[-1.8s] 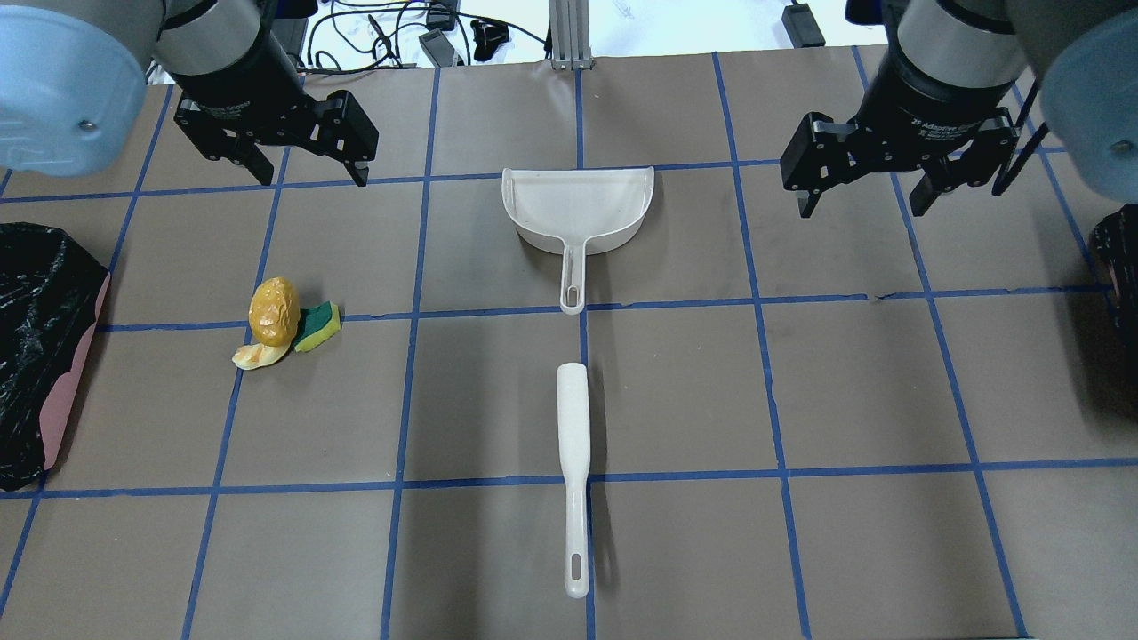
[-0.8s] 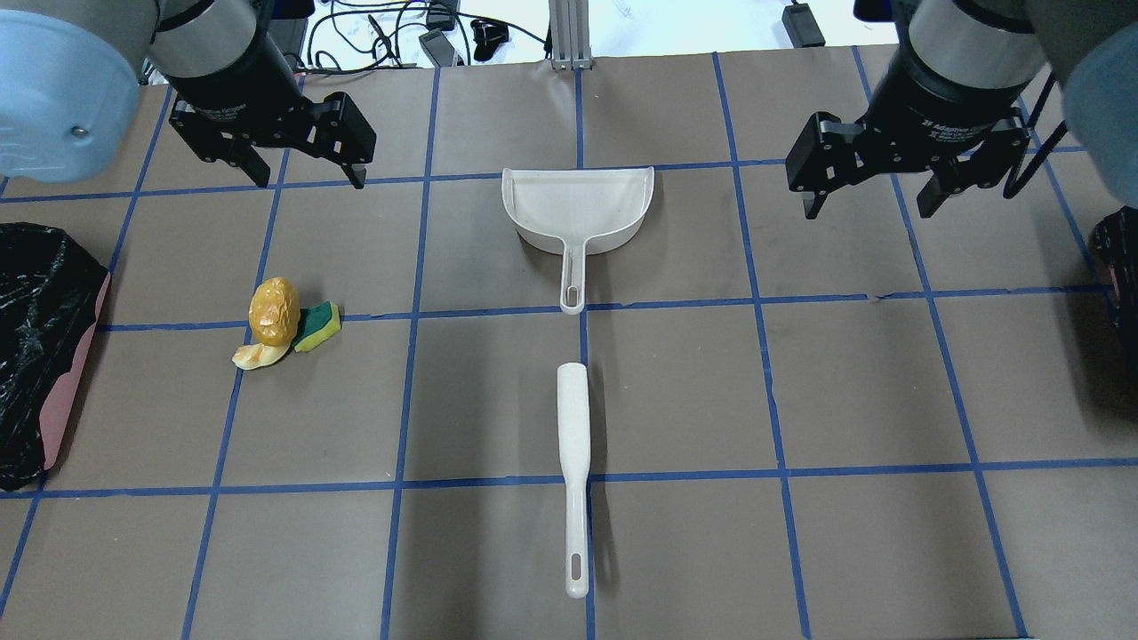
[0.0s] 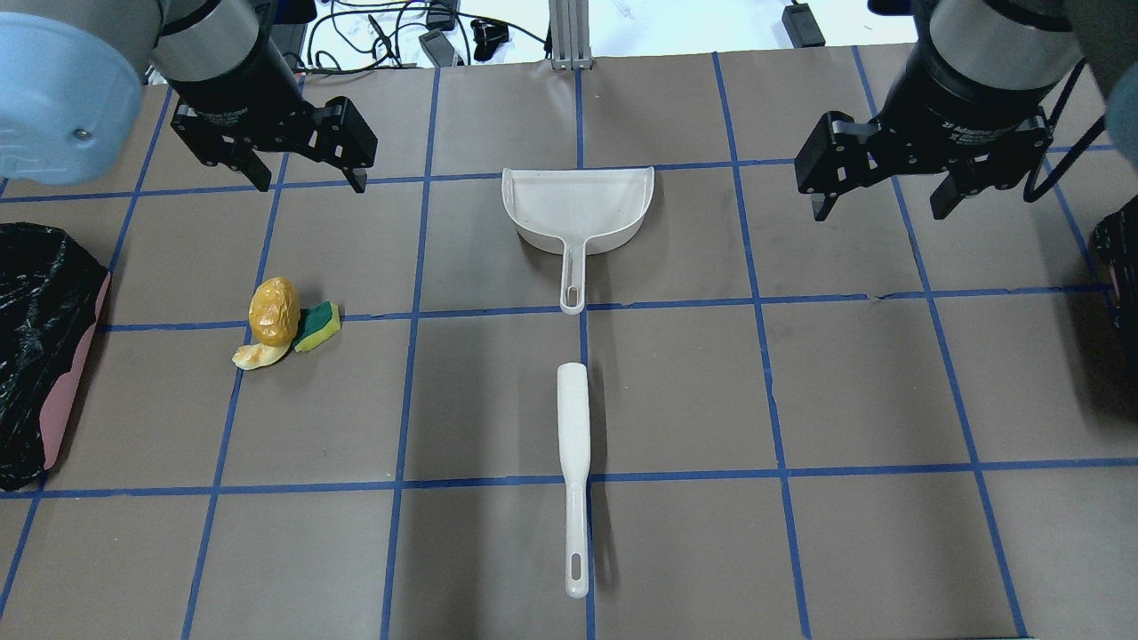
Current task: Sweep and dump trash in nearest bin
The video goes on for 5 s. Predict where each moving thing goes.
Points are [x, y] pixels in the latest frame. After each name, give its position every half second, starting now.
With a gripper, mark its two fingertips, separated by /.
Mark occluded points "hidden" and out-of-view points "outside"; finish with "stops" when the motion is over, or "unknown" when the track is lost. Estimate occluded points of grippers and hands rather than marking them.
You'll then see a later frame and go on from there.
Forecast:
white dustpan: [578, 217] [578, 217] [578, 217] [578, 217] [578, 217] [578, 217] [578, 217] [578, 216] [575, 200] [536, 168] [388, 166]
robot's left gripper: [271, 186]/[359, 186] [276, 188]/[362, 187] [288, 190]/[372, 188] [351, 171]/[423, 167] [438, 144]/[502, 139] [519, 179]/[580, 176] [534, 255]/[596, 256] [551, 275]/[596, 276] [557, 270]/[580, 270] [476, 222]/[499, 229] [292, 212]/[311, 225]
robot's right gripper: [821, 211]/[930, 210] [818, 211]/[926, 209] [810, 202]/[914, 200] [807, 201]/[910, 199] [807, 202]/[910, 198] [805, 234]/[905, 228] [805, 253]/[903, 246] [804, 266]/[902, 257] [797, 260]/[896, 252] [712, 306]/[804, 301] [643, 414]/[723, 406]

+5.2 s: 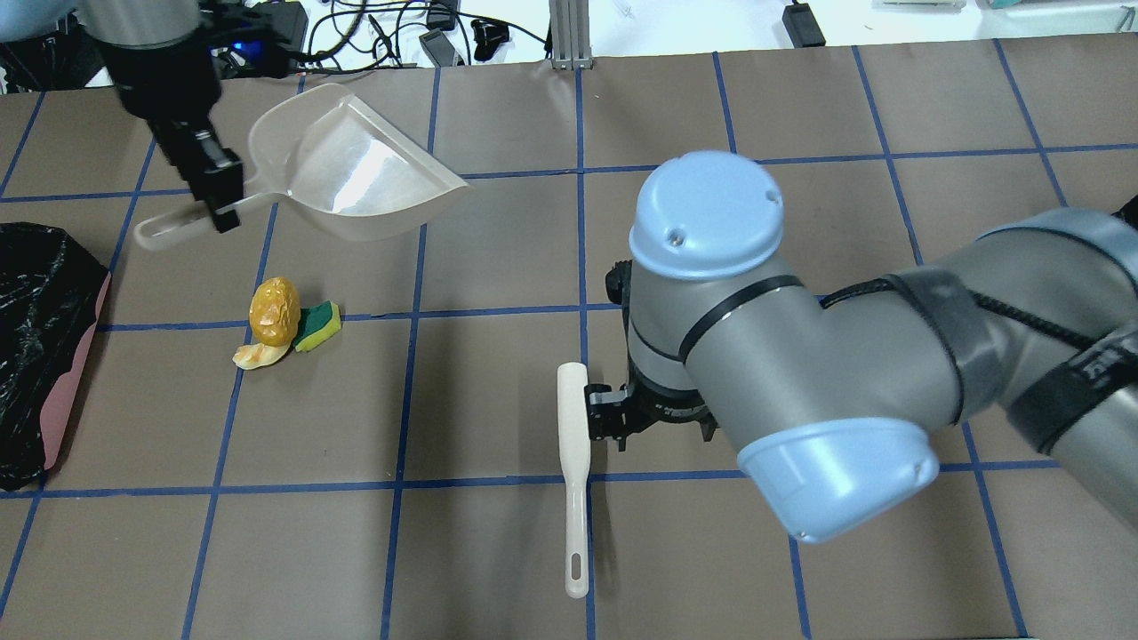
white dustpan: [334, 169] [255, 210] [176, 251] [116, 291] [128, 329] [129, 345] [128, 342] [135, 336] [137, 326] [146, 334] [151, 339]
white hand brush: [574, 476] [574, 476] [574, 476] [574, 476] [574, 476] [574, 476] [572, 471] [565, 458] [514, 397] [470, 366] [412, 354]
robot's left gripper: [215, 214]/[232, 230] [5, 241]/[6, 261] outside outside [11, 341]/[4, 363] [18, 344]/[10, 366] [9, 329]/outside [20, 313]/[9, 334] [19, 299]/[8, 319] [21, 305]/[10, 326] [40, 312]/[30, 332]
robot's right gripper: [624, 439]/[703, 430] [580, 483]/[656, 485] [559, 517]/[629, 520] [561, 538]/[630, 542] [553, 540]/[618, 542] [565, 541]/[604, 542] [568, 545]/[594, 546] [561, 535]/[583, 536] [503, 465]/[526, 466] [454, 421]/[476, 424] [391, 404]/[412, 408]

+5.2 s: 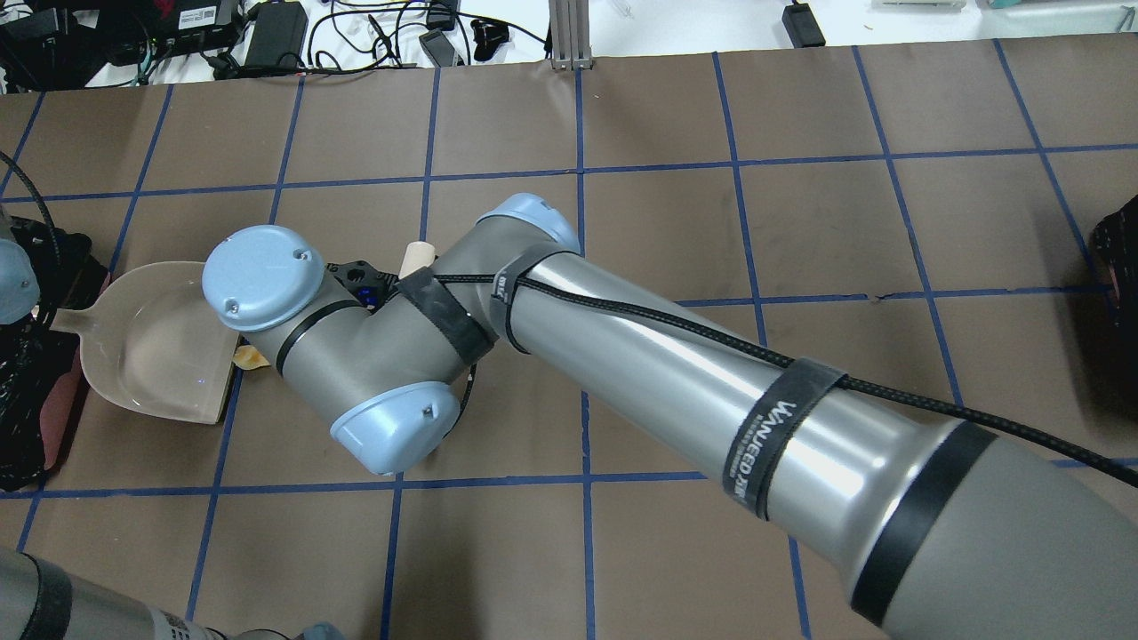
white dustpan: [153, 340] [158, 339] [166, 336] [170, 331] stops
white hand brush: [393, 352] [342, 361] [312, 360] [283, 378] [251, 378] [218, 377] [193, 370] [229, 330] [291, 317] [290, 371] [262, 387]
yellow-brown potato: hidden [274, 311] [273, 312] [252, 321] [223, 322] [193, 323] [167, 324] hidden [206, 320] hidden hidden
pale croissant-shaped bread: [263, 352] hidden hidden hidden hidden hidden hidden hidden [167, 361] [167, 361] hidden
robot's right gripper: [369, 404]/[390, 408] [318, 408]/[338, 413] [292, 410]/[313, 414] [270, 436]/[290, 438] [226, 443]/[247, 446] [192, 441]/[213, 445] [157, 433]/[179, 438] [197, 389]/[221, 394] [270, 372]/[293, 377] [271, 435]/[292, 439] [234, 452]/[255, 456]

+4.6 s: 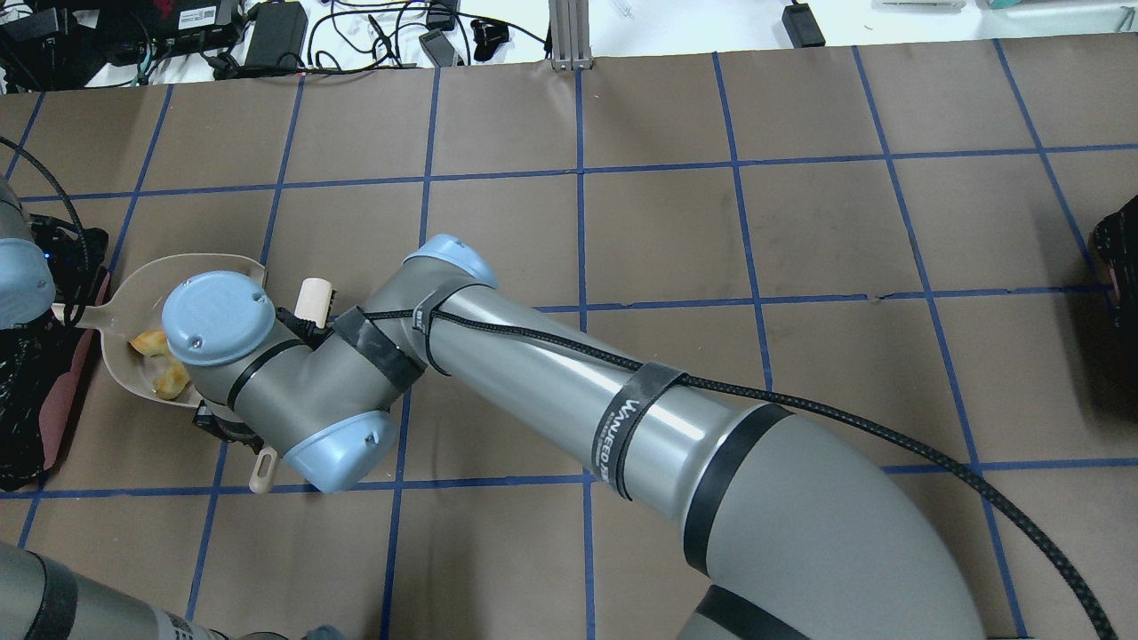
white dustpan: [174, 329] [174, 329] [174, 329] [174, 329] [174, 329] [174, 329] [176, 328] [180, 325] [185, 322] [182, 298] [115, 281]
white hand brush: [290, 382] [256, 388] [221, 394] [187, 400] [162, 415] [137, 430] [148, 418] [209, 369] [269, 320] [410, 223] [557, 249]
yellow-brown potato: hidden hidden hidden [208, 293] [209, 293] [209, 292] [210, 292] hidden hidden [212, 258] [125, 248]
green and yellow sponge: hidden hidden hidden [192, 332] hidden hidden hidden hidden hidden [231, 315] [163, 289]
pale croissant-shaped bread: [167, 361] hidden hidden hidden hidden hidden [166, 361] [171, 360] [176, 359] [182, 334] [123, 322]
robot's left gripper: [62, 310]/[54, 331] [62, 311]/[54, 331] [62, 311]/[55, 331] [62, 311]/[55, 331] [62, 311]/[55, 331] [62, 311]/[55, 331] [63, 311]/[55, 331] [63, 311]/[56, 331] [72, 309]/[66, 329] [79, 302]/[74, 323] [29, 307]/[25, 327]
robot's right gripper: [265, 444]/[287, 448] [224, 451]/[245, 455] [192, 447]/[213, 452] [150, 460]/[173, 466] [137, 484]/[160, 489] [104, 506]/[129, 511] [70, 511]/[97, 516] [79, 476]/[107, 482] [212, 387]/[237, 392] [369, 286]/[392, 291] [557, 308]/[579, 310]

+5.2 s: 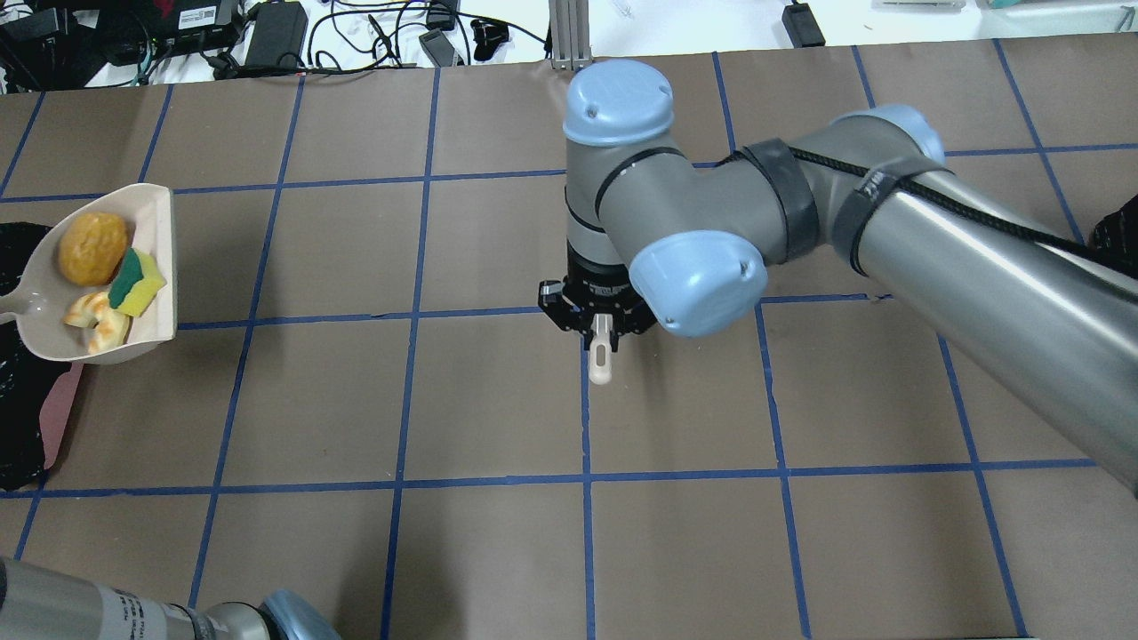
white dustpan: [89, 277] [25, 286] hidden hidden hidden hidden hidden hidden [16, 169] [112, 109] [230, 101]
white hand brush: [601, 267] [607, 350] [596, 398] [584, 418] [581, 434] [578, 450] [577, 454] stops
yellow-brown potato: [93, 247] hidden hidden hidden hidden [30, 297] stops
green and yellow sponge: [137, 283] [39, 298] hidden hidden hidden [0, 338] stops
robot's left gripper: outside outside outside outside outside outside outside outside outside outside/[7, 183] [156, 169]/[181, 175]
robot's right gripper: [586, 339]/[608, 340] [623, 430]/[645, 430] [584, 472]/[606, 472] [579, 485]/[600, 485] [571, 500]/[593, 500] [570, 518]/[592, 518] [573, 528]/[595, 529] [566, 527]/[588, 528] [560, 522]/[587, 523] [538, 496]/[588, 498] [545, 441]/[615, 439]

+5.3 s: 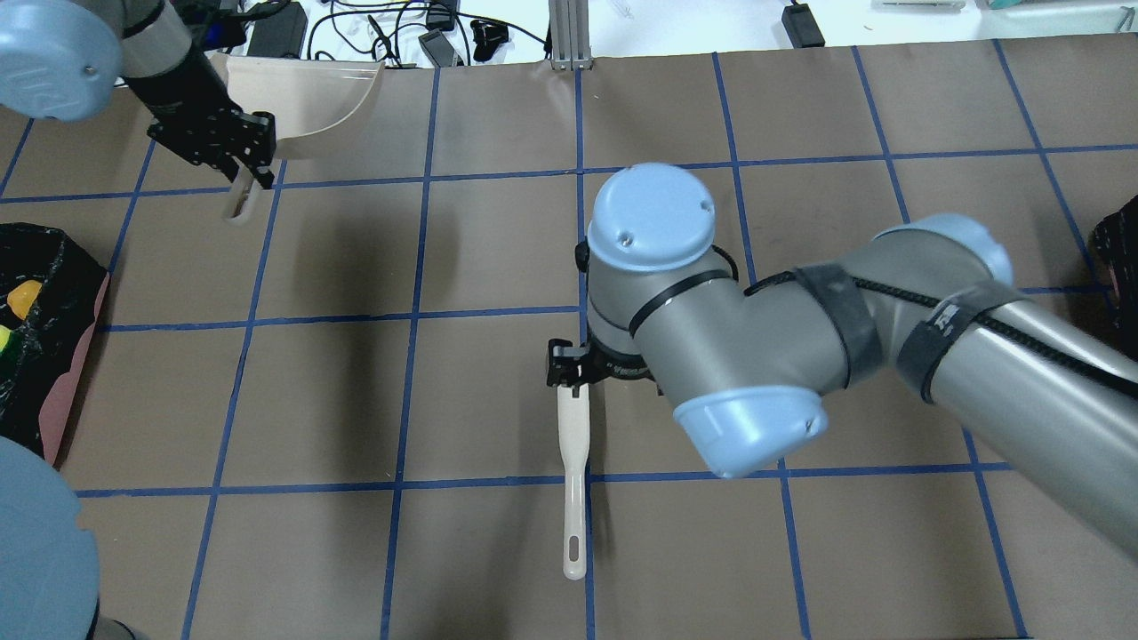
white dustpan: [288, 112] [414, 147] [518, 192] [570, 219] [581, 229] [580, 222] stops
robot's left gripper: [241, 184]/[265, 184] [373, 206]/[396, 206] [478, 252]/[501, 253] [545, 284]/[568, 287] [551, 294]/[573, 296] [555, 284]/[578, 286] [555, 283]/[580, 284] [521, 257]/[588, 257] [465, 286]/[547, 286] [412, 314]/[494, 312] [270, 264]/[356, 266]
robot's right gripper: [578, 391]/[654, 389] [632, 295]/[722, 292] [678, 261]/[777, 255] [719, 259]/[817, 254] [721, 275]/[816, 265] [734, 266]/[829, 258] [775, 251]/[871, 245] [779, 242]/[873, 232] [779, 232]/[872, 221] stops

